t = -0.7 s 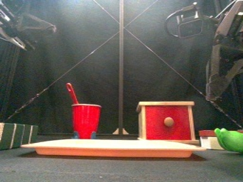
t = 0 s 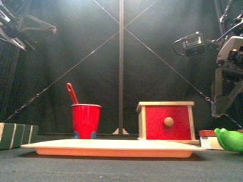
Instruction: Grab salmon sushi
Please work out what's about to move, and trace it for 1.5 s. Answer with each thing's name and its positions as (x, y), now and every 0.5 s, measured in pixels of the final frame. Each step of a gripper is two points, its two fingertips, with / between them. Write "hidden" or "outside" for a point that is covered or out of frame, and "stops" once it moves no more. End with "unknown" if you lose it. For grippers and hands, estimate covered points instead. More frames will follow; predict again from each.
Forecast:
right gripper: (216, 117)/(213, 116) (217, 126)/(214, 124) (222, 140)/(218, 136) (224, 145)/(219, 142)

